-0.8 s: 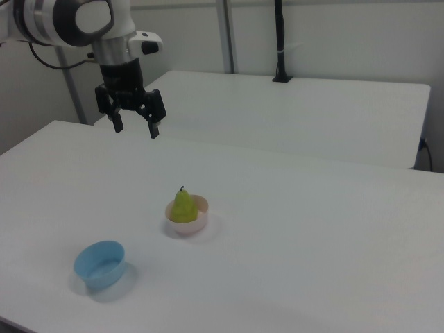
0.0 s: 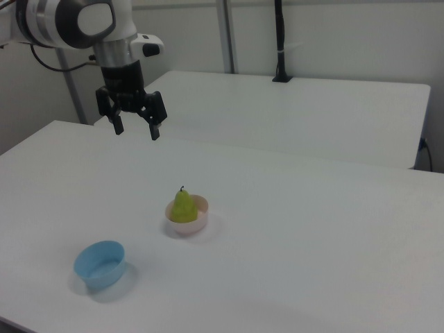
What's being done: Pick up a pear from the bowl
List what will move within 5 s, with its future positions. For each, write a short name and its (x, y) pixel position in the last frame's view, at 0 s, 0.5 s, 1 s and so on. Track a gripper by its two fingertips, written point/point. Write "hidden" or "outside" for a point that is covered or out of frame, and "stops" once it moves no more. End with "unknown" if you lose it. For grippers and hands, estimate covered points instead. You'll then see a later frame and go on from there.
green pear: (184, 207) (184, 207) (184, 207) (184, 207) (184, 207) (176, 178) (199, 173) (231, 177) (254, 188) (266, 206) (278, 224)
gripper: (155, 138)/(122, 133) (183, 145)/(148, 148) (198, 178)/(166, 181) (197, 200)/(167, 201) (192, 206)/(174, 206) (187, 186)/(169, 187) (172, 141)/(153, 140) (223, 161)/(203, 159) (275, 203)/(254, 200) (290, 227)/(270, 224) (298, 223)/(264, 218)

